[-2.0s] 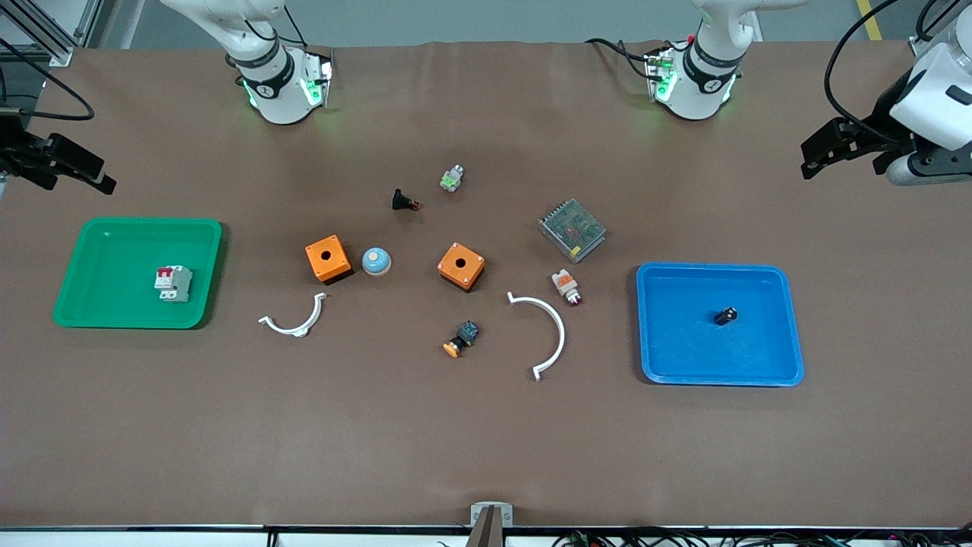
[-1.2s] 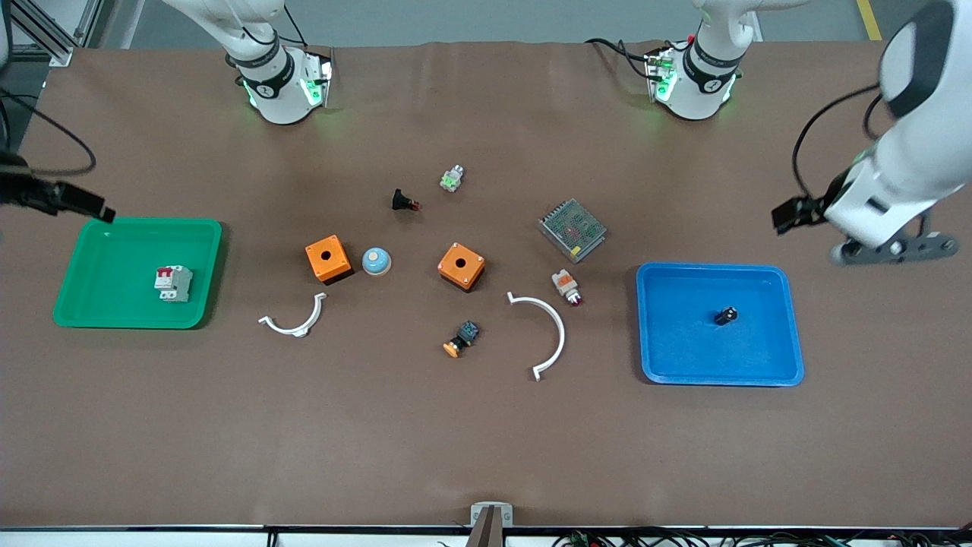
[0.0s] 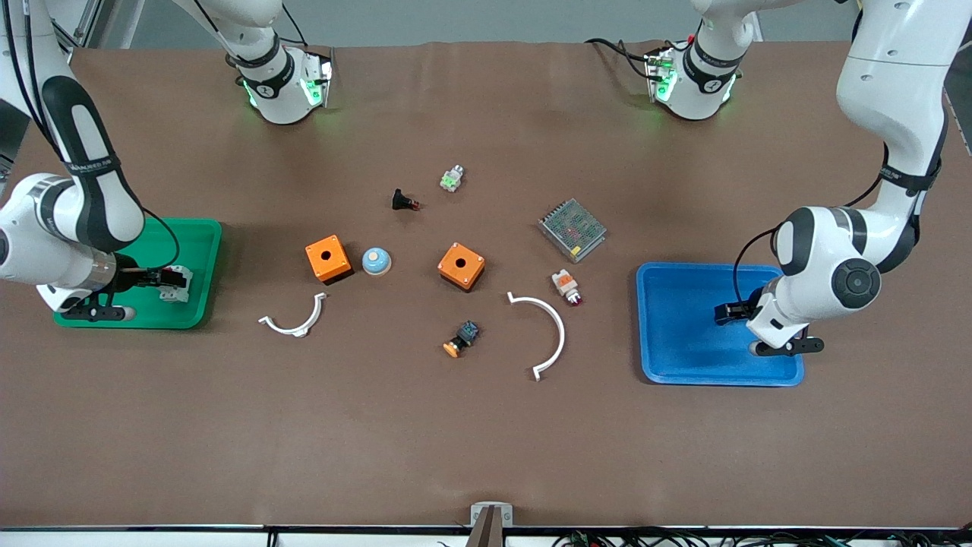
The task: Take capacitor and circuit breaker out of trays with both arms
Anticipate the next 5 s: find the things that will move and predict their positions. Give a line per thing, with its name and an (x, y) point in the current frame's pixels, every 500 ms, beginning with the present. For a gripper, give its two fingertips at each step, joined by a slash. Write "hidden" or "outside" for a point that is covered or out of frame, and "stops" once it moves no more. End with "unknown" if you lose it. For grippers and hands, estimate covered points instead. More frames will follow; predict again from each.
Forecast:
white and red circuit breaker: (173, 283) (173, 283) (179, 290) (246, 301) (316, 312) (334, 315) stops
small black capacitor: (726, 316) (726, 316) (726, 315) (701, 303) (674, 290) (637, 278) (603, 268) (597, 266) (607, 271) (611, 275) (604, 280)
robot's left gripper: (721, 316)/(754, 313) (718, 316)/(746, 313) (720, 315)/(735, 314) (723, 312)/(739, 311) (677, 295)/(693, 293) (638, 284)/(654, 281) (606, 274)/(622, 270) (600, 271)/(615, 265) (611, 272)/(625, 265) (615, 274)/(628, 267) (604, 278)/(617, 271)
robot's right gripper: (144, 282)/(182, 283) (165, 283)/(184, 281) (170, 289)/(186, 289) (281, 296)/(297, 299) (327, 309)/(342, 313) (281, 309)/(318, 318) (161, 268)/(207, 276) (98, 212)/(151, 219) (72, 213)/(129, 219) (80, 248)/(136, 254) (55, 214)/(115, 218)

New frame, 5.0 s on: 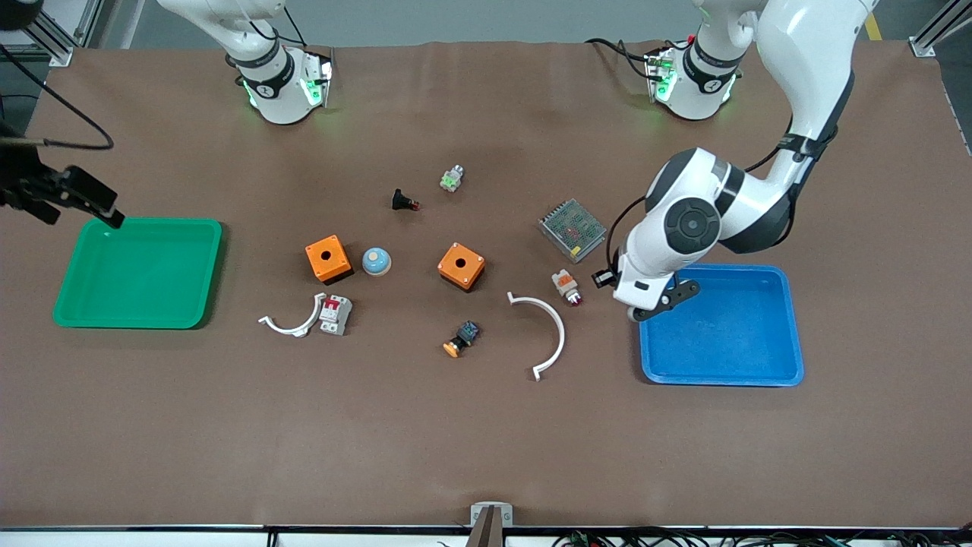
small black capacitor: (604, 280) hidden hidden hidden (518, 251) stops
robot's left gripper: (606, 278)/(620, 271) (560, 273)/(574, 268) (510, 256)/(523, 251) (509, 256)/(528, 249) (559, 297)/(598, 276) (699, 299)/(751, 280) (786, 244)/(850, 235) (818, 203)/(883, 195) (816, 195)/(880, 188) stops
robot's right gripper: (58, 218)/(117, 221) (34, 202)/(96, 206) (13, 217)/(79, 223) (22, 218)/(86, 223) stops

